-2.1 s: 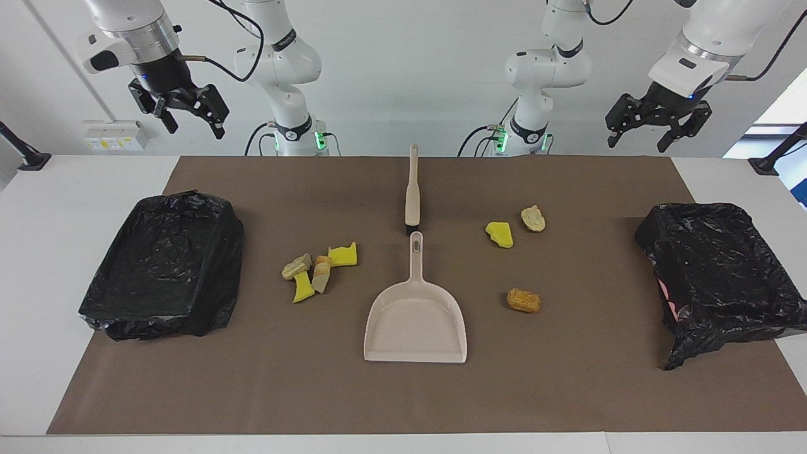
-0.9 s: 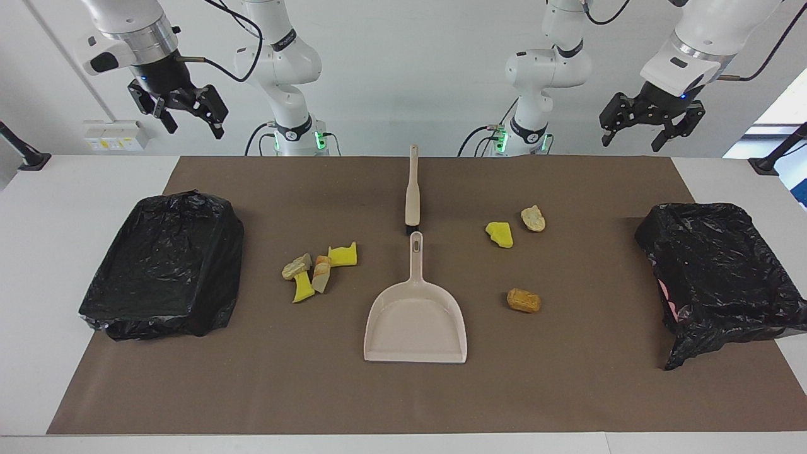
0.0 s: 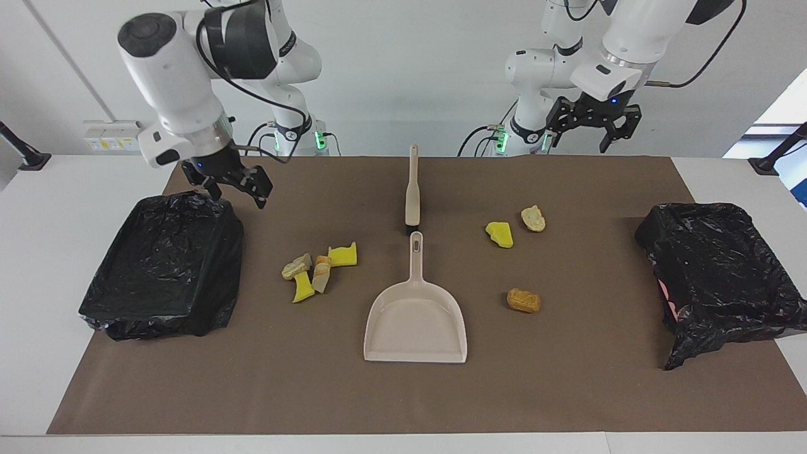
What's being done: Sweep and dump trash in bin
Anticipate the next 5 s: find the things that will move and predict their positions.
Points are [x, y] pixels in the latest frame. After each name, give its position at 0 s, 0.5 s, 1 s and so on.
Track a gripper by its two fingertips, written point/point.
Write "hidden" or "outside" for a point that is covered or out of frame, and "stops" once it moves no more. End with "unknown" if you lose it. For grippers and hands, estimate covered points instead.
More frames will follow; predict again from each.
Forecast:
beige dustpan: [415, 315] [415, 315] [415, 315] [415, 315] [415, 315] [415, 315] [415, 315] [406, 319] [408, 303] [402, 271] [396, 262]
beige hand brush: [412, 192] [412, 192] [412, 192] [412, 192] [412, 192] [412, 192] [413, 192] [428, 192] [469, 193] [523, 193] [553, 191]
robot's left gripper: [556, 144]/[600, 149] [487, 147]/[527, 151] [449, 146]/[484, 150] [421, 149]/[454, 153] [401, 157]/[431, 161] [397, 164]/[425, 166] [404, 168]/[422, 170] [418, 170]/[426, 170] [461, 169]/[469, 167] [501, 168]/[509, 164] [523, 170]/[529, 164]
robot's right gripper: [221, 198]/[262, 206] [296, 245]/[332, 254] [336, 247]/[371, 255] [381, 256]/[417, 261] [394, 260]/[429, 263] [397, 258]/[431, 260] [404, 261]/[421, 262] [403, 264]/[415, 263] [371, 255]/[384, 250] [351, 230]/[361, 221] [339, 232]/[346, 222]

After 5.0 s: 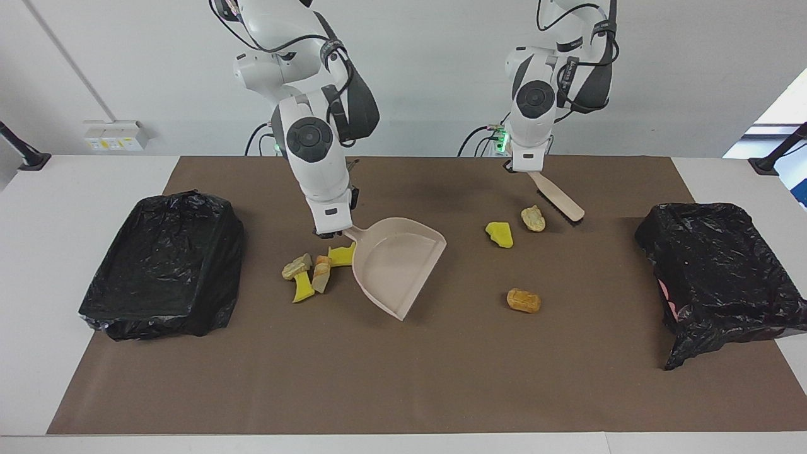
beige dustpan: [395, 262] [407, 254] [415, 249] [415, 246] stops
beige hand brush: [552, 192] [558, 188] [546, 190] [523, 200] [499, 211] [474, 217] [452, 209] [448, 205] [496, 226] [553, 271] [568, 291]
yellow sponge piece: [499, 233] [499, 233] [499, 233] [498, 233] [477, 241] [458, 247] [453, 250] [458, 236] [462, 254] stops
small pastry piece: [533, 218] [533, 218] [533, 219] [523, 225] [497, 235] [469, 240] [446, 241] [421, 240] stops
robot's left gripper: [521, 170]/[528, 164] [528, 168]/[533, 162] [515, 172]/[520, 166] [495, 182]/[501, 177] [484, 187]/[491, 184] [462, 190]/[470, 190] [446, 182]/[454, 183] [442, 174]/[451, 175] [486, 193]/[495, 194] [547, 235]/[557, 237] [569, 256]/[579, 259]
robot's right gripper: [339, 232]/[346, 222] [353, 234]/[358, 223] [364, 232]/[369, 222] [368, 231]/[371, 221] [365, 233]/[368, 224] [364, 234]/[367, 224] [364, 234]/[367, 224] [364, 234]/[367, 224] [364, 234]/[367, 224] [364, 227]/[368, 217] [365, 224]/[369, 215]

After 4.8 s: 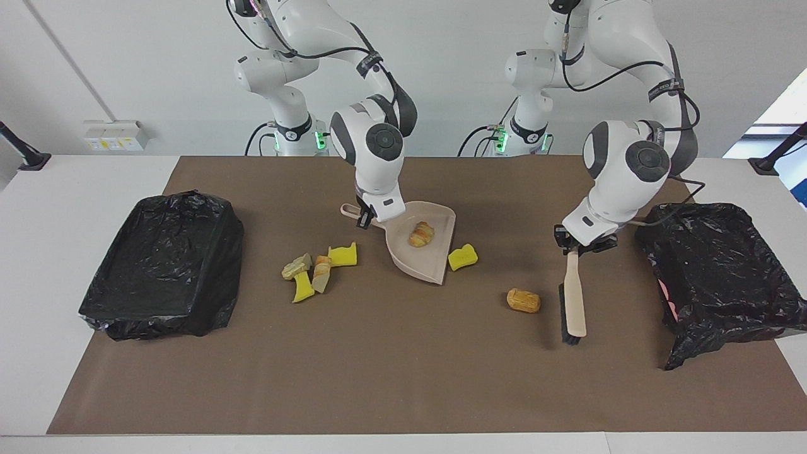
beige dustpan: [414, 240] [412, 241] [412, 240] [412, 238] [411, 237] [409, 238] [403, 241] [384, 245] [330, 245] [236, 240] [158, 233]
beige hand brush: [572, 290] [559, 290] [528, 276] [490, 255] [458, 238] [448, 231] [456, 219] [456, 198] [442, 176] [430, 167] [427, 167]
yellow sponge piece: [463, 257] [463, 257] [462, 256] [451, 241] [438, 228] [426, 225] [423, 231] [405, 235] [353, 236] [262, 230] [186, 223]
small pastry piece: [421, 235] [420, 236] [419, 235] [418, 234] [414, 232] [406, 229] [400, 230] [381, 233] [329, 232] [239, 227] [162, 220]
golden brown nugget: [523, 300] [521, 299] [498, 283] [463, 260] [434, 242] [421, 242] [409, 251] [384, 256] [328, 257] [230, 252] [151, 244]
robot's left gripper: [566, 253]/[576, 255] [564, 256]/[574, 260] [543, 245]/[551, 250] [508, 225]/[516, 230] [470, 208]/[478, 213] [451, 199]/[460, 202] [449, 188]/[458, 188] [444, 168]/[453, 167] [431, 149]/[439, 149] [420, 146]/[427, 146] [418, 146]/[426, 145]
robot's right gripper: [365, 224]/[369, 215] [364, 224]/[368, 215] [364, 223]/[368, 214] [362, 221]/[367, 212] [362, 221]/[367, 212] [362, 221]/[366, 212] [359, 222]/[363, 213] [338, 221]/[344, 211] [269, 214]/[278, 204] [177, 209]/[187, 199] [99, 193]/[110, 183]

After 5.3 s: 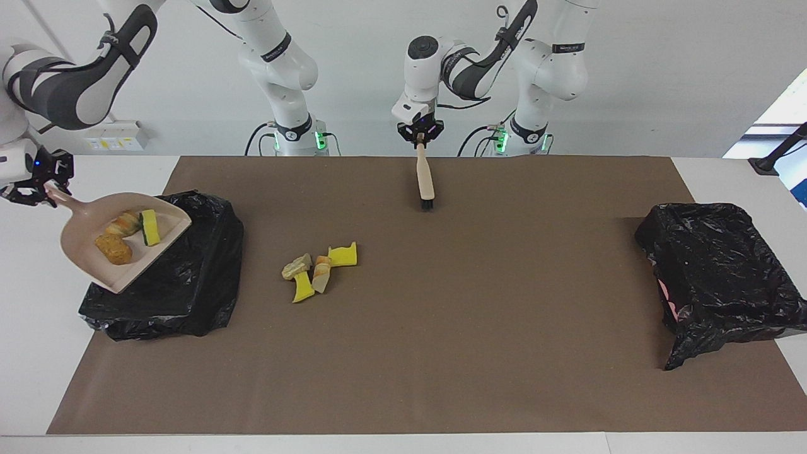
beige dustpan: [120, 237] [113, 230] [107, 233] [101, 230] [92, 228] [110, 228] [163, 239] [241, 254] [318, 272] [388, 288] [424, 302]
yellow sponge piece: [149, 227] [154, 215] [188, 224] [199, 226] [199, 226] [199, 226] hidden [199, 226] stops
small pastry piece: [124, 226] [122, 219] [135, 220] [151, 220] [168, 219] hidden hidden [179, 219] stops
golden brown nugget: [113, 248] [126, 240] [139, 241] [168, 249] [187, 255] [187, 255] hidden [187, 255] stops
robot's left gripper: [414, 147]/[422, 147] [415, 150]/[422, 150] [408, 151]/[424, 150] [409, 163]/[440, 163] [447, 175]/[482, 176] [471, 178]/[509, 179] [510, 180]/[550, 183] [563, 168]/[607, 174] [587, 159]/[633, 165] [598, 158]/[645, 164] [601, 157]/[649, 163]
robot's right gripper: [52, 204]/[65, 194] [34, 212]/[42, 200] [27, 223]/[32, 211] [17, 222]/[20, 209] [9, 218]/[12, 204] [17, 189]/[26, 177] [95, 189]/[110, 181] [212, 194]/[228, 190] [312, 212]/[326, 212] [387, 231]/[399, 231] [417, 247]/[430, 246]

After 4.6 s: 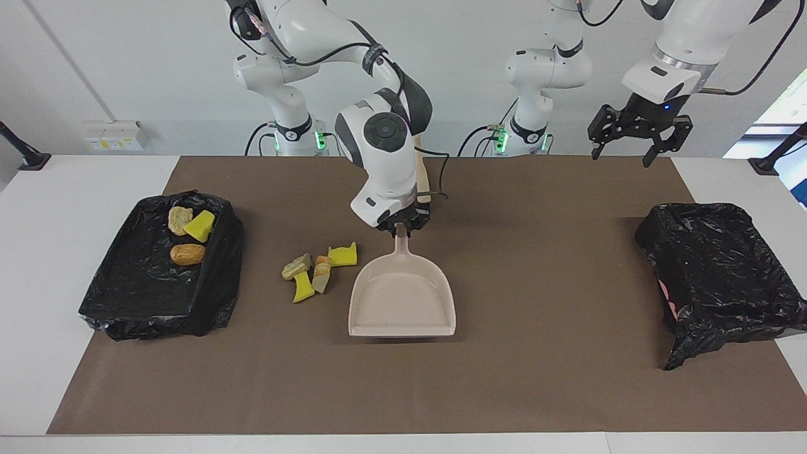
beige dustpan: [401, 291] [427, 303] stops
robot's left gripper: [598, 157]/[645, 163] [602, 157]/[649, 163] [602, 157]/[649, 162] [602, 157]/[649, 162] [596, 156]/[644, 163] [564, 186]/[611, 196] [496, 217]/[536, 229] [435, 235]/[470, 244] [428, 245]/[463, 253] [426, 253]/[460, 258] [426, 254]/[445, 257]
robot's right gripper: [395, 235]/[407, 235] [420, 248]/[432, 247] [428, 252]/[440, 252] [419, 250]/[448, 249] [399, 211]/[435, 210] [398, 162]/[431, 159] [403, 153]/[432, 148] [405, 150]/[433, 146] [407, 147]/[431, 144] [414, 147]/[422, 146] [406, 142]/[414, 141]

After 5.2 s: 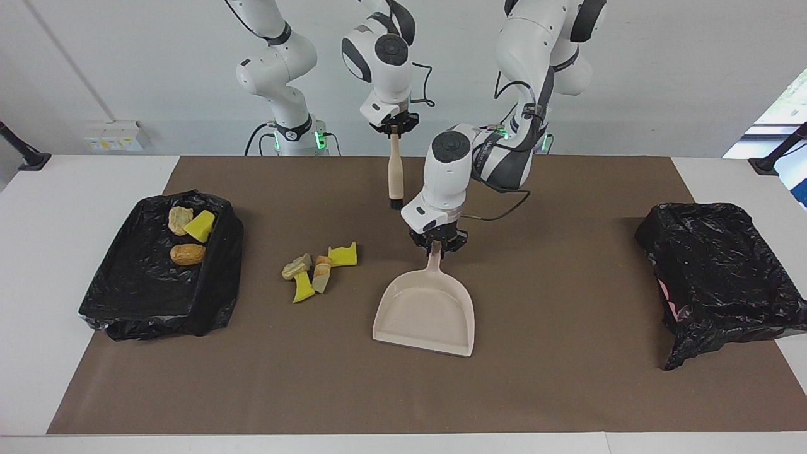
beige dustpan: [425, 306] [432, 303] [426, 277] [422, 257] [422, 246] [425, 247] [432, 249] [443, 252] [470, 259] [528, 259] [574, 259]
beige hand brush: [395, 165] [330, 188] [279, 239] [286, 252] [326, 249] [370, 235] [377, 219] [377, 190] [389, 177] [406, 188] [410, 192]
yellow sponge piece: [343, 255] [343, 255] [343, 255] [346, 253] [373, 240] [405, 225] [424, 226] [435, 229] [461, 235] [516, 234] [559, 233]
yellow sponge piece: [303, 288] [303, 288] [303, 288] [310, 286] [354, 275] [408, 264] [419, 274] [429, 279] [456, 285] [520, 288] [572, 288]
pale bread chunk: [296, 266] [296, 266] [299, 265] [306, 262] [344, 254] [395, 244] [419, 242] [429, 246] [455, 251] [512, 253] [556, 252]
striped croissant piece: [322, 274] [322, 274] [322, 274] [328, 273] [367, 264] [420, 252] [441, 249] [452, 254] [479, 260] [539, 262] [586, 260]
robot's left gripper: [429, 255]/[441, 257] [450, 248]/[462, 253] [466, 236]/[474, 244] [467, 226]/[472, 235] [465, 219]/[468, 227] [467, 222]/[470, 231] [476, 230]/[479, 239] [488, 236]/[491, 245] [519, 242]/[522, 252] [586, 238]/[591, 248] [663, 230]/[672, 239]
robot's right gripper: [391, 137]/[400, 137] [325, 157]/[334, 157] [263, 205]/[274, 205] [259, 224]/[269, 223] [315, 219]/[324, 217] [378, 203]/[386, 200] [367, 187]/[376, 184] [374, 151]/[384, 150] [386, 146]/[395, 145] [401, 160]/[409, 159] [402, 163]/[410, 163]

